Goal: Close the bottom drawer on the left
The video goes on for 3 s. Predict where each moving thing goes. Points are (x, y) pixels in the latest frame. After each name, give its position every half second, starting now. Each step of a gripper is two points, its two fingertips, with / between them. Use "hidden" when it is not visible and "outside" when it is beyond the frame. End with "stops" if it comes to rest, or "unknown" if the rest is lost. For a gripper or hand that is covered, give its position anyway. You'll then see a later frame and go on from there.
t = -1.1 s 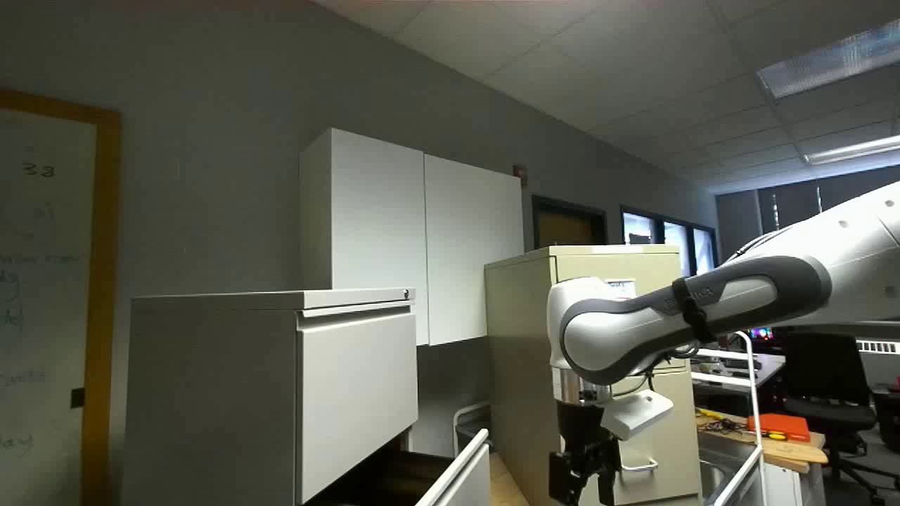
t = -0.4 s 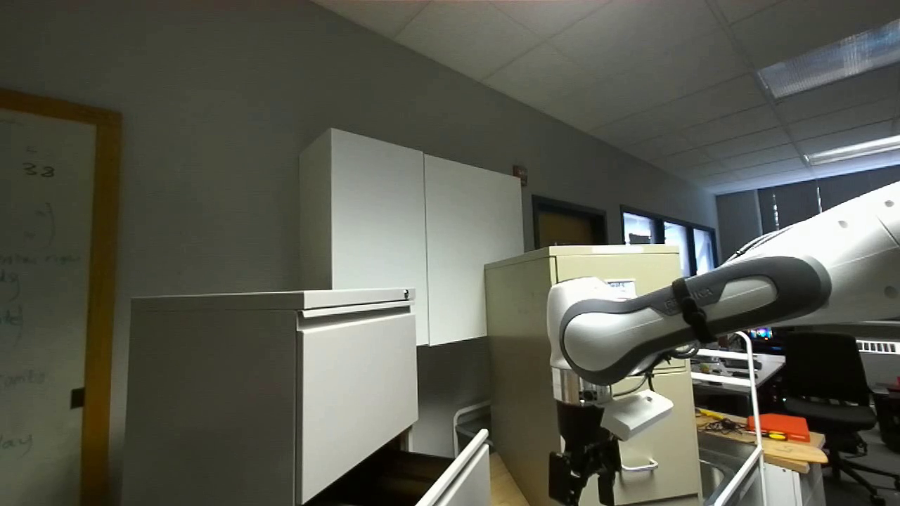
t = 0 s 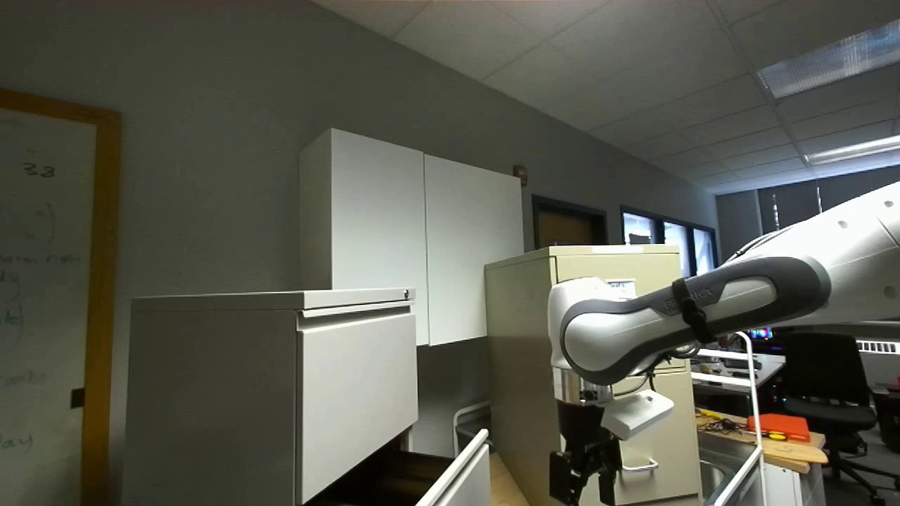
white filing cabinet drawer: (422, 481) (422, 481) (422, 481) (421, 481) (412, 482) (398, 485) (388, 485)
gripper: (607, 501)/outside (589, 480)/(559, 496) (531, 465)/(521, 468) (487, 464)/(487, 464) (462, 461)/(461, 461) (428, 458)/(428, 458) (401, 457)/(401, 457)

